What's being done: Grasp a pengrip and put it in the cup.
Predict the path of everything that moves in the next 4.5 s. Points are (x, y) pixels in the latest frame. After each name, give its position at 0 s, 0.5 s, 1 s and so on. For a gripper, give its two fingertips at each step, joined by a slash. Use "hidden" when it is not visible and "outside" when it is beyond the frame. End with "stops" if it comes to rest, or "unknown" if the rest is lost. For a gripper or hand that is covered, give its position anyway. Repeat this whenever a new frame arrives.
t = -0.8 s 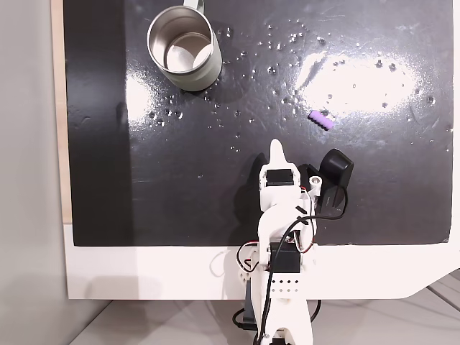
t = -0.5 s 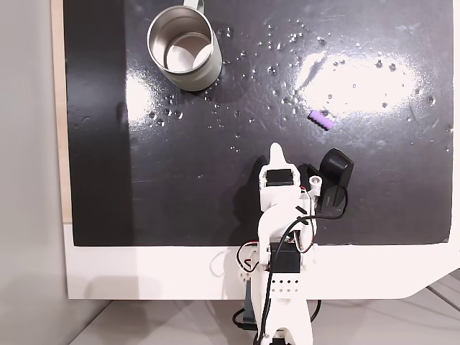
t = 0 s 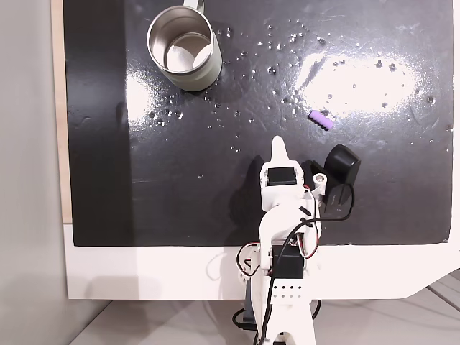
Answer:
purple pen grip: (321, 120) (321, 120) hidden hidden hidden hidden (327, 112) (293, 81) (232, 36) (194, 17)
gripper: (280, 144)/(280, 142) (313, 132)/(327, 102) (314, 130)/(329, 103) (307, 137)/(320, 115) (314, 136)/(322, 123) (322, 134)/(323, 133) (324, 135)/(324, 135) (301, 85)/(301, 84) (230, 38)/(230, 37) (179, 28)/(179, 27)

